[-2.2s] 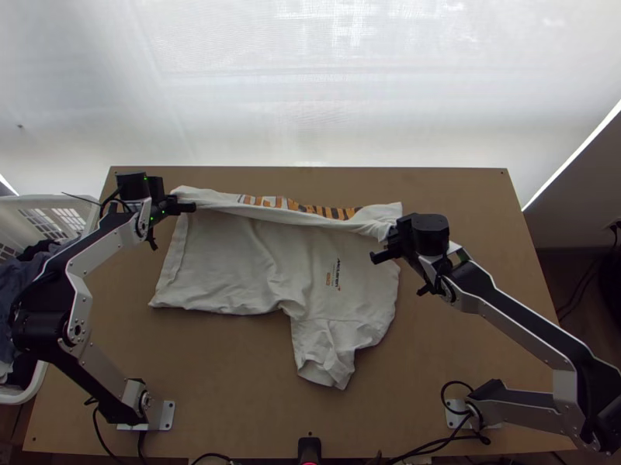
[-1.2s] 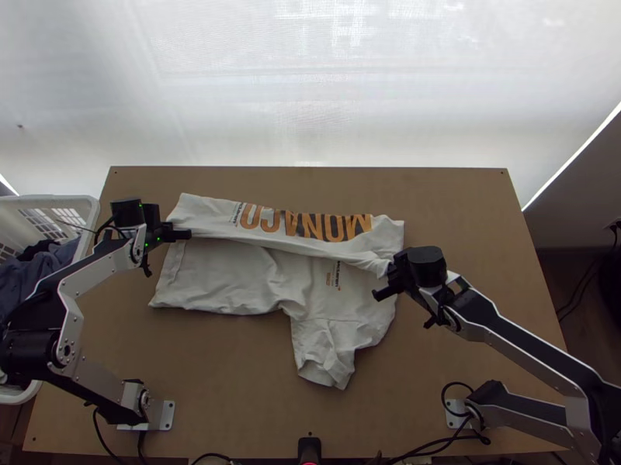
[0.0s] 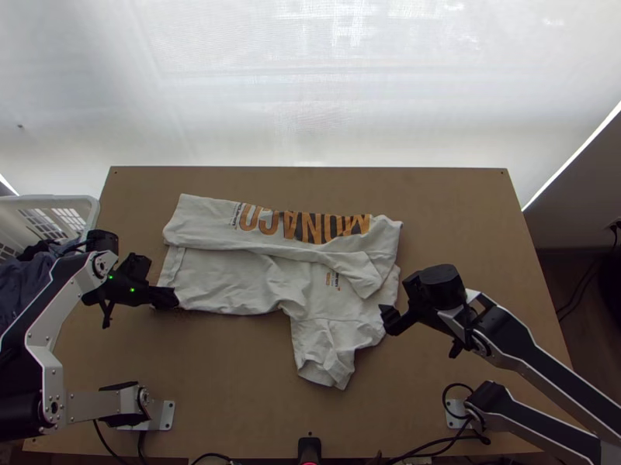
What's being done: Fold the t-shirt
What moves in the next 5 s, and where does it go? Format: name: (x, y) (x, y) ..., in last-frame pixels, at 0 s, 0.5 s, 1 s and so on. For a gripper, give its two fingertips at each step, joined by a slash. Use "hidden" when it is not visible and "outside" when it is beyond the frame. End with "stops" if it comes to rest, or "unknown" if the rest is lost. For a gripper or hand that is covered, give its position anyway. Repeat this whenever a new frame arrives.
white t-shirt with orange lettering: (290, 271) (290, 271) (290, 271) (291, 271) (292, 270) (292, 269) (291, 263) (289, 257) (288, 251) (285, 240) (287, 234)
robot's left gripper: (152, 301)/(179, 305) (150, 303)/(172, 308) (161, 298)/(161, 298) (169, 278)/(170, 278) (169, 271)/(169, 271) (167, 269)/(167, 269) (162, 268)/(163, 268) (161, 262)/(162, 262) (157, 244)/(157, 244) (160, 212)/(161, 212) (170, 193)/(170, 193)
robot's right gripper: (377, 305)/(408, 285) (376, 312)/(406, 289) (372, 316)/(400, 292) (353, 361)/(372, 329) (332, 389)/(344, 353) (335, 373)/(339, 362) (355, 351)/(355, 351) (364, 308)/(364, 307) (371, 265)/(371, 265) (378, 231)/(379, 231) (380, 212)/(380, 212)

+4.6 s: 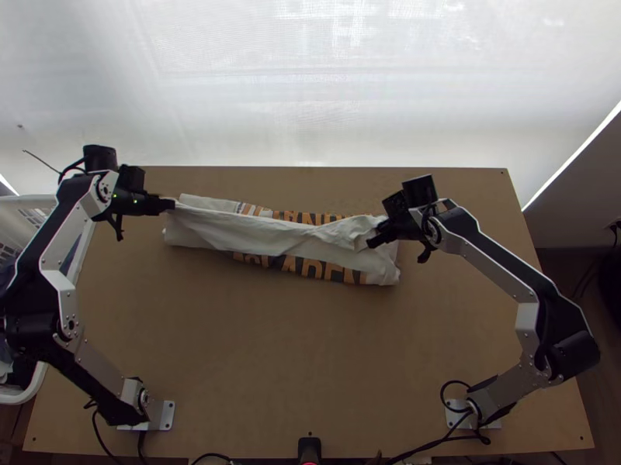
white t-shirt with orange lettering: (284, 238) (287, 233) (288, 232) (288, 233) (288, 232) (288, 232) (288, 232) (289, 232) (291, 232) (290, 227) (290, 222)
robot's left gripper: (161, 207)/(162, 207) (172, 191)/(173, 191) (181, 194)/(181, 194) (172, 195)/(192, 196) (158, 207)/(184, 206) (169, 216)/(194, 214) (176, 221)/(197, 219) (186, 227)/(196, 226) (192, 219)/(194, 219) (194, 199)/(196, 199) (194, 181)/(196, 181)
robot's right gripper: (379, 225)/(380, 225) (380, 210)/(380, 210) (380, 210)/(380, 210) (370, 214)/(389, 205) (365, 205)/(393, 192) (352, 201)/(382, 185) (344, 203)/(374, 185) (340, 201)/(370, 183) (312, 222)/(338, 202) (281, 254)/(303, 233) (287, 261)/(308, 242)

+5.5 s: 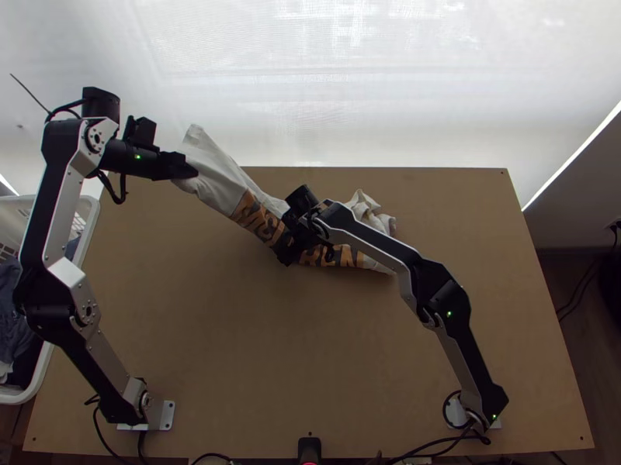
white t-shirt with orange lettering: (290, 218) (297, 222) (314, 224) (332, 229) (339, 235) (341, 237) (343, 237) (343, 237) (343, 237) (343, 236) (356, 233)
robot's left gripper: (192, 172)/(194, 172) (229, 173)/(230, 173) (283, 183)/(284, 183) (336, 200)/(338, 201) (361, 231)/(363, 232) (367, 244)/(373, 247) (339, 197)/(366, 210) (227, 144)/(261, 155) (158, 160)/(194, 166) (138, 173)/(175, 178) (128, 174)/(166, 179)
robot's right gripper: (281, 258)/(303, 239) (291, 229)/(317, 210) (355, 219)/(385, 203) (393, 227)/(425, 216) (402, 230)/(434, 220) (404, 238)/(436, 228) (394, 232)/(425, 220) (335, 222)/(363, 203) (318, 248)/(342, 229) (326, 257)/(350, 239) (350, 245)/(375, 230)

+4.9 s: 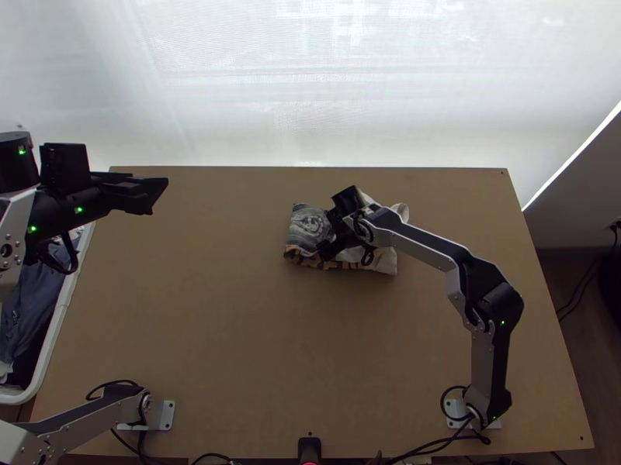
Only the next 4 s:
white t-shirt with orange lettering: (344, 235) (404, 223) (453, 224) (499, 228) (508, 229) stops
robot's left gripper: (130, 175)/(168, 179) (126, 172)/(164, 175) (120, 168)/(159, 171) (111, 175)/(150, 179) (106, 190)/(146, 195) (69, 202)/(118, 210) (35, 259)/(92, 258) (106, 272)/(149, 273) (131, 283)/(169, 286)
robot's right gripper: (341, 250)/(366, 233) (392, 237)/(420, 227) (451, 229)/(482, 228) (482, 225)/(515, 230) (489, 204)/(524, 210) (481, 184)/(523, 186) (463, 247)/(510, 243) (471, 273)/(517, 275) (460, 279)/(504, 281)

